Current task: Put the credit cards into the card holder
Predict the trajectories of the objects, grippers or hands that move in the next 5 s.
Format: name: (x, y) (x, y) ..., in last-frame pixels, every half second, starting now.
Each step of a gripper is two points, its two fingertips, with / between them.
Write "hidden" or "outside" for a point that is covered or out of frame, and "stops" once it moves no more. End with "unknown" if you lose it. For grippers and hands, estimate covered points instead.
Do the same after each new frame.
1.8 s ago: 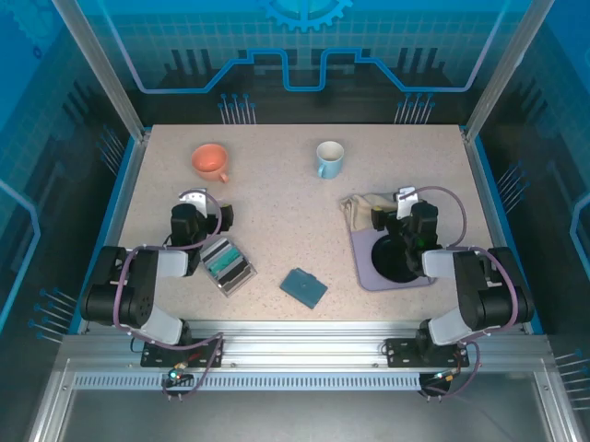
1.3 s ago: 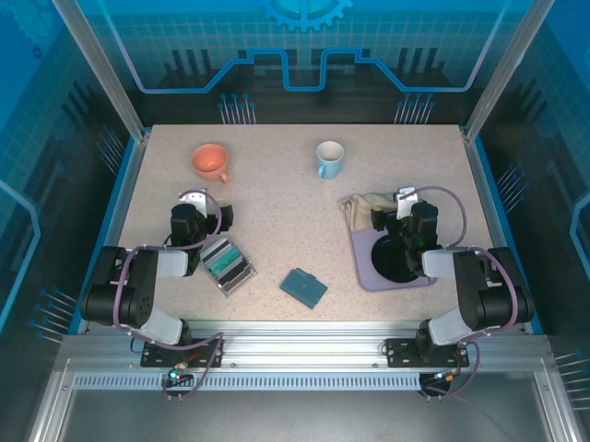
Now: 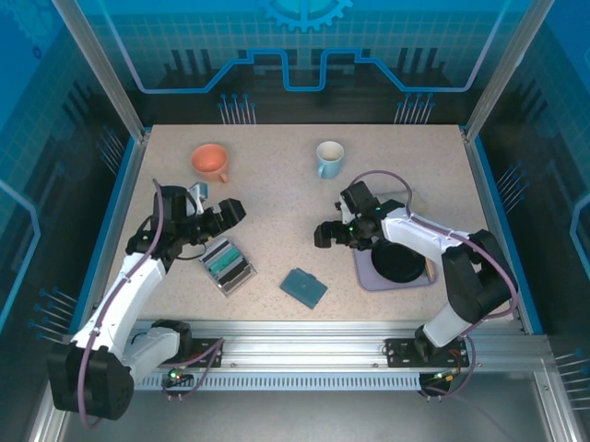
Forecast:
teal card holder wallet: (303, 288) (303, 288) (303, 288) (303, 288) (303, 288) (303, 288) (314, 284) (317, 281) (320, 279) stops
lavender tray: (391, 246) (392, 243) (393, 240) (416, 238) (437, 236) stops
black plate: (397, 259) (398, 257) (397, 255) (423, 252) (446, 250) stops
beige cloth: (382, 209) (384, 207) (388, 204) (407, 203) (423, 202) stops
wooden-handled cutlery: (425, 252) (426, 250) (427, 249) (447, 242) (465, 237) stops
robot's left gripper: (221, 224)/(243, 210) (234, 230)/(257, 219) (241, 235)/(264, 225) (255, 244)/(280, 236) (267, 264)/(290, 257) (277, 304)/(295, 295) (299, 289)/(307, 284) (305, 279)/(309, 277) (312, 273)/(312, 273) stops
robot's right gripper: (320, 243)/(348, 244) (326, 242)/(353, 246) (321, 238)/(348, 242) (357, 229)/(382, 238) (347, 235)/(367, 238) (320, 272)/(332, 272) (321, 280)/(329, 280) (326, 283)/(334, 283) (332, 271)/(343, 271) (320, 274)/(335, 272) (346, 275)/(356, 273)

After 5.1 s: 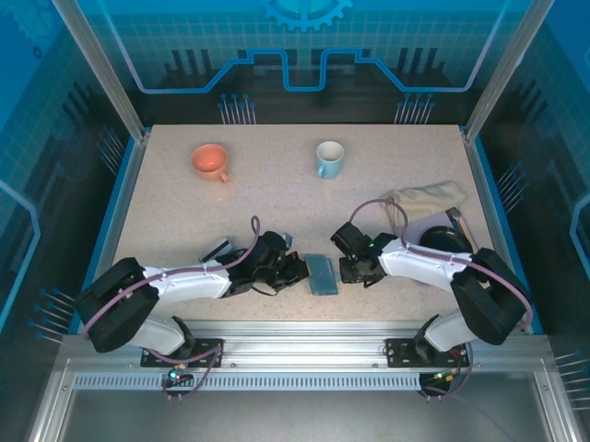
clear box of cards: (227, 266) (227, 266) (227, 266) (227, 266) (227, 266) (227, 266) (227, 266) (227, 266) (230, 265) (241, 258) (260, 248)
black credit card: hidden hidden hidden hidden hidden hidden hidden (233, 274) (235, 271) (245, 265) (262, 255)
robot's left gripper: (308, 273)/(308, 273) (307, 275)/(307, 275) (308, 275)/(308, 275) (305, 278)/(305, 278) (305, 278)/(306, 278) (289, 273)/(305, 269) (199, 257)/(225, 236) (193, 283)/(212, 256) (210, 275)/(226, 249) (219, 266)/(235, 242) (237, 251)/(256, 230)
robot's right gripper: (349, 274)/(360, 273) (334, 268)/(348, 267) (327, 272)/(336, 272) (335, 277)/(344, 277) (349, 274)/(359, 273) (344, 266)/(359, 263) (319, 250)/(346, 245) (307, 252)/(332, 248) stops

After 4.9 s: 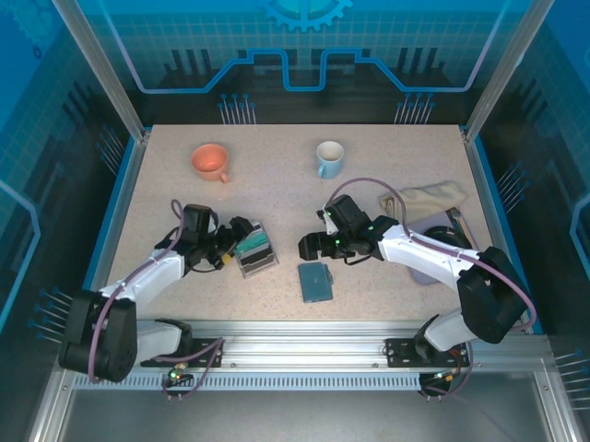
clear box of cards: (254, 250) (287, 239) (326, 242) (333, 243) (339, 243) (343, 243) (347, 242) stops
black credit card: (256, 257) (287, 247) (322, 248) (327, 248) (332, 248) (335, 247) stops
robot's left gripper: (233, 253)/(252, 231) (267, 235)/(289, 220) (311, 234)/(334, 222) (312, 228)/(337, 217) (308, 249)/(327, 235) (323, 242)/(340, 227) (287, 241)/(308, 225) (271, 251)/(294, 235) stops
robot's right gripper: (303, 251)/(328, 249) (318, 250)/(340, 253) (345, 250)/(363, 256) (359, 244)/(378, 251) (350, 221)/(366, 227) (350, 220)/(367, 228) (339, 229)/(354, 226) (334, 247)/(347, 240) (336, 243)/(349, 235) (339, 241)/(350, 233) (341, 240)/(348, 235)

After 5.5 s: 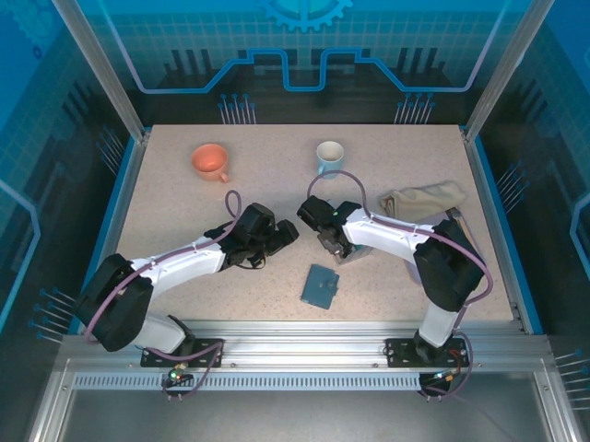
black credit card: (336, 244) (343, 229) (345, 217) (335, 210) (338, 210) (345, 217) (346, 233) (334, 265) (335, 283) (347, 289) (350, 289)
robot's left gripper: (268, 252)/(292, 235) (269, 252)/(293, 236) (297, 229)/(310, 214) (328, 212)/(333, 205) (333, 208)/(333, 208) (334, 215)/(336, 212) (307, 232)/(317, 224) (286, 251)/(301, 242) (286, 270)/(309, 266) (309, 280)/(334, 289) (305, 283)/(329, 293)
robot's right gripper: (343, 238)/(347, 235) (342, 233)/(342, 233) (354, 217)/(354, 217) (343, 212)/(343, 212) (346, 212)/(348, 214) (346, 212)/(347, 212) (363, 232)/(363, 233) (337, 267)/(337, 267) (349, 281)/(349, 281) (353, 285)/(353, 285) (357, 285)/(358, 285)

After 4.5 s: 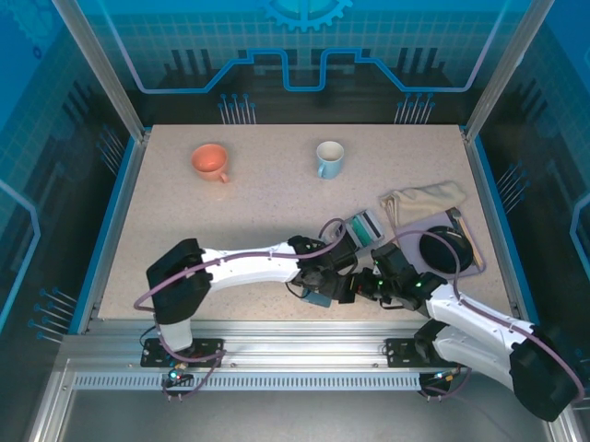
teal card holder wallet: (321, 285) (322, 285) (323, 284) (324, 281) (324, 277) (325, 276) (325, 275) (312, 269) stops
black credit card: (348, 289) (350, 289) (352, 288) (352, 287) (351, 286) (352, 285) (353, 285) (352, 273) (345, 260) (338, 263) (334, 268)
robot's left gripper: (308, 281)/(333, 290) (304, 283)/(329, 294) (307, 281)/(330, 291) (307, 280)/(323, 287) (309, 275)/(317, 279) (306, 264)/(316, 268) (309, 263)/(310, 264) (292, 264)/(293, 264) (298, 271)/(298, 271) (294, 275)/(294, 275) (290, 276)/(290, 276)
robot's right gripper: (354, 285)/(354, 285) (358, 285)/(358, 285) (358, 285)/(358, 285) (359, 285)/(359, 285) (359, 283)/(359, 283) (360, 283)/(360, 283) (360, 283)/(360, 283) (358, 271)/(358, 271) (349, 257)/(349, 257) (338, 261)/(338, 261) (338, 263)/(338, 263)

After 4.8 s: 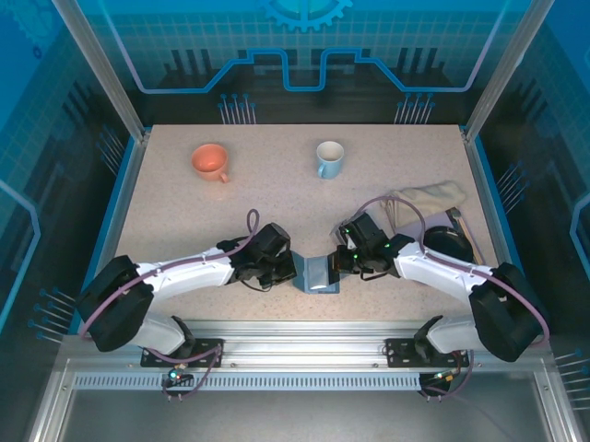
black credit card: (334, 268) (334, 268) (334, 267) (334, 267) (334, 267) (335, 267) (327, 266) (319, 267) (317, 271) stops
robot's left gripper: (292, 274)/(292, 274) (289, 277)/(289, 277) (288, 279)/(288, 279) (286, 281)/(286, 281) (286, 282)/(286, 282) (285, 284)/(286, 284) (287, 284)/(287, 284) (292, 284)/(296, 282) (274, 284)/(291, 277) (285, 281)/(291, 280) (291, 280)/(292, 280)
robot's right gripper: (337, 264)/(337, 264) (339, 263)/(339, 263) (335, 264)/(335, 264) (340, 262)/(340, 262) (340, 265)/(340, 265) (338, 263)/(338, 263) (334, 264)/(334, 264) (323, 265)/(323, 265) (323, 267)/(323, 267) (322, 267)/(322, 267) (326, 272)/(326, 272)

